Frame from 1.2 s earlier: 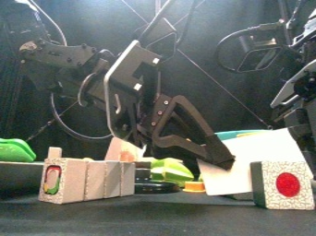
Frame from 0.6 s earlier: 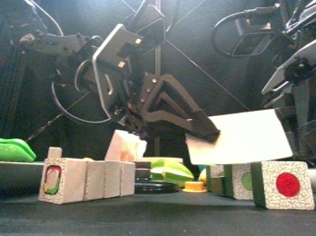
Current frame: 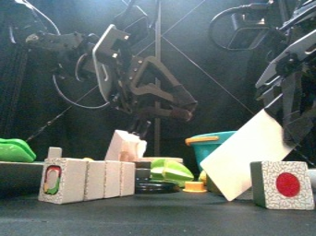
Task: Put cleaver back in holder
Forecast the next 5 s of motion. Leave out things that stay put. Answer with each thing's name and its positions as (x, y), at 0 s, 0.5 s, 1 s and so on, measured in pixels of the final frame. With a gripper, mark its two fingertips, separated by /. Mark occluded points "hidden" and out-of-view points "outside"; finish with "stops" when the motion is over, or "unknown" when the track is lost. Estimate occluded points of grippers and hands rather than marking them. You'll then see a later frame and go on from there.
toy cleaver with black handle: (256, 145) (252, 133) (249, 122) (240, 100) (230, 93) (200, 82) (174, 83) (150, 87) (139, 99) (145, 104) (139, 103)
left gripper: (195, 106)/(191, 117) (176, 86)/(172, 97) (156, 65)/(154, 77) (148, 61)/(147, 72) (140, 61)/(139, 72) (130, 64)/(129, 74) (115, 73)/(113, 82) (99, 84)/(96, 91) (91, 86)/(88, 92) stops
right gripper: (291, 144)/(283, 138) (275, 130)/(270, 124) (260, 116)/(257, 110) (248, 95)/(246, 89) (238, 89)/(237, 84) (206, 79)/(205, 73) (179, 79)/(177, 74) (154, 82)/(152, 78) (143, 95)/(141, 92) (148, 99)/(146, 97) (142, 98)/(140, 95)

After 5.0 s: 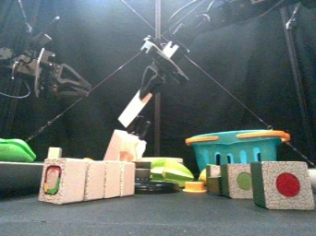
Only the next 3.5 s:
toy cleaver with black handle: (139, 103) (135, 103) (136, 108) (137, 111) (136, 114) (134, 118) (132, 124) (127, 134)
right gripper: (142, 98)/(140, 95) (139, 98)/(137, 95) (139, 103)/(137, 100) (139, 106)/(138, 103) (139, 109)/(137, 106) (138, 113)/(136, 110) (136, 119)/(134, 115) (137, 121)/(130, 117)

